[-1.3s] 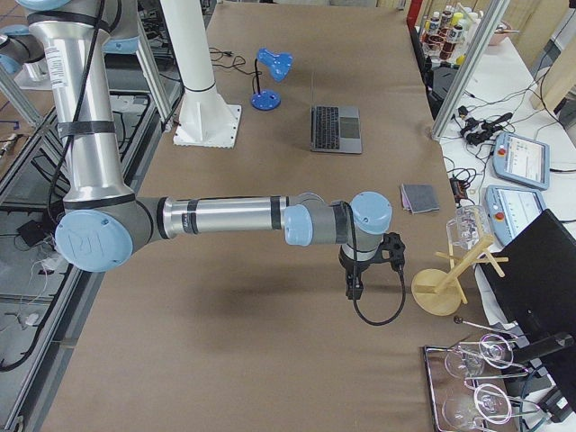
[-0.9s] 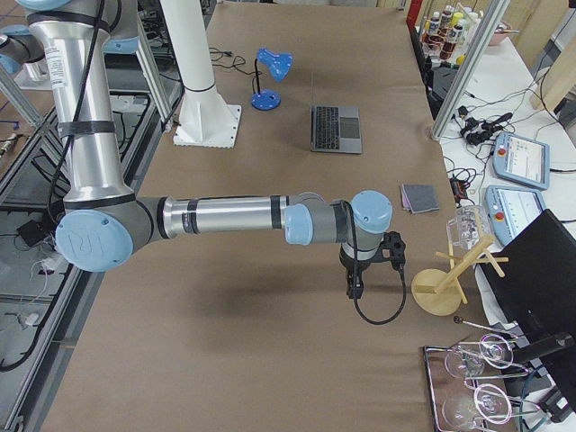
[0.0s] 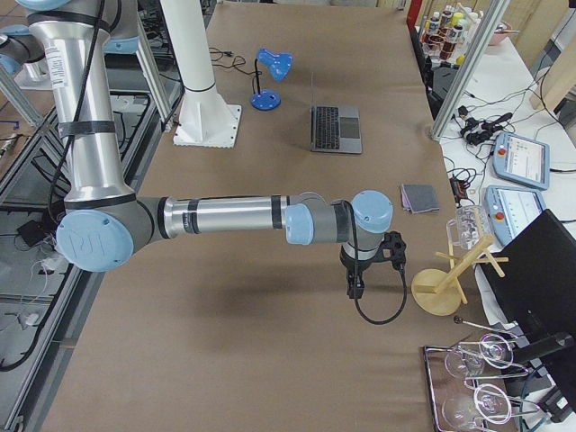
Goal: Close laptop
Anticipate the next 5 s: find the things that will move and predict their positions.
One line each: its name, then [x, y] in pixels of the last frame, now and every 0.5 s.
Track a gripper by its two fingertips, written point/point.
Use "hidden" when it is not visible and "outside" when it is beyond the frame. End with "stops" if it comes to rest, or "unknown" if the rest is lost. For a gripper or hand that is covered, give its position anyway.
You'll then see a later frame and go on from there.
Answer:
robot's left gripper: outside/[338, 0] outside/[338, 0] outside outside/[349, 4] [350, 18]/[354, 22] [337, 30]/[342, 33] [321, 42]/[324, 44] [313, 52]/[313, 52] [306, 61]/[306, 61] [303, 65]/[303, 65] [302, 71]/[302, 71]
robot's right gripper: [347, 261]/[351, 292] [349, 259]/[353, 290] [352, 254]/[357, 284] [363, 234]/[369, 264] [366, 197]/[369, 225] [341, 150]/[341, 175] [318, 126]/[317, 142] [299, 121]/[299, 121] [290, 118]/[290, 118] [289, 112]/[289, 112] [297, 109]/[297, 109]

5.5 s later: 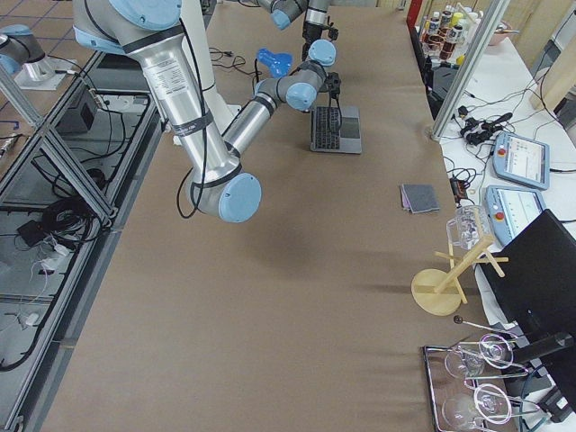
robot's left gripper: [302, 73]/[302, 73] [302, 74]/[302, 74] [307, 78]/[307, 78] [323, 84]/[323, 84] [336, 89]/[336, 89] [341, 93]/[341, 93] [349, 99]/[349, 99] [353, 105]/[353, 105] [350, 113]/[350, 113] [348, 115]/[348, 115] [350, 107]/[350, 107]
robot's right gripper: [300, 108]/[300, 108] [307, 107]/[307, 107] [316, 107]/[316, 107] [324, 112]/[324, 112] [336, 110]/[336, 110] [350, 113]/[350, 113] [356, 114]/[356, 114] [355, 121]/[355, 121] [353, 128]/[353, 128] [355, 129]/[355, 129] [363, 115]/[363, 115]

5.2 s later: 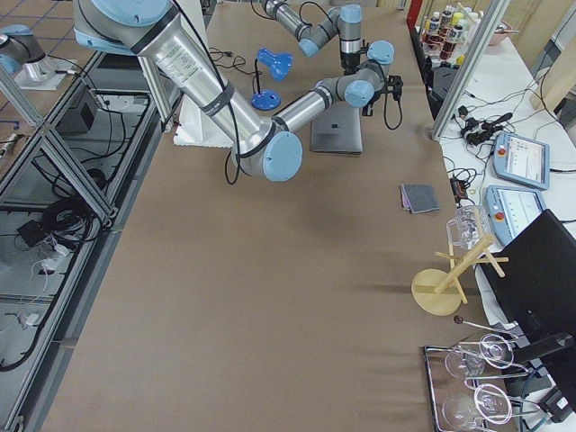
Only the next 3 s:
robot's left gripper: [349, 99]/[349, 99] [349, 61]/[353, 66] [348, 16]/[351, 26] [340, 2]/[342, 12] outside/[334, 2] outside outside
robot's right gripper: [364, 115]/[364, 115] [374, 127]/[373, 141] [382, 181]/[389, 205] [363, 234]/[371, 262] [348, 252]/[352, 282] [349, 254]/[354, 283] [347, 257]/[352, 287]

